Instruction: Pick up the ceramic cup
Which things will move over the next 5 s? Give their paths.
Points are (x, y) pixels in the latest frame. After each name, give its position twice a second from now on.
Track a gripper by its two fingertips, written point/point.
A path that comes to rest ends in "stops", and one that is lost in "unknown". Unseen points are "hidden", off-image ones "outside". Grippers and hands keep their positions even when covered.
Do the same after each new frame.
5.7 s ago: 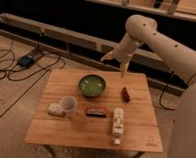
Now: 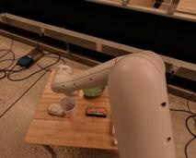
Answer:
robot's right gripper: (83, 100)/(69, 98) (81, 98)/(67, 97) (77, 93)/(70, 92) (79, 93)/(68, 92) (79, 90)/(67, 89) (78, 90)/(67, 90) (81, 90)/(63, 90) (82, 95)/(62, 95) (93, 104)/(72, 103) (91, 107)/(69, 105) (83, 106)/(62, 105)

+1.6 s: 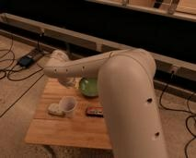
robot's right gripper: (79, 92)/(68, 91) (79, 90)/(67, 89) (78, 90)/(67, 90) (81, 91)/(62, 91) (85, 97)/(64, 97) (94, 106)/(73, 104) (89, 107)/(67, 105) (83, 106)/(63, 105) (87, 108)/(67, 106) (86, 107)/(66, 106) (83, 108)/(71, 107)

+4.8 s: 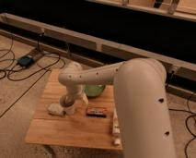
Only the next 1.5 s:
translucent plastic cup: (68, 105) (71, 101) (69, 100) (67, 95)
robot's right gripper: (85, 108)/(69, 107) (80, 107)/(75, 107) (77, 104)/(75, 104) (76, 101)/(74, 101)

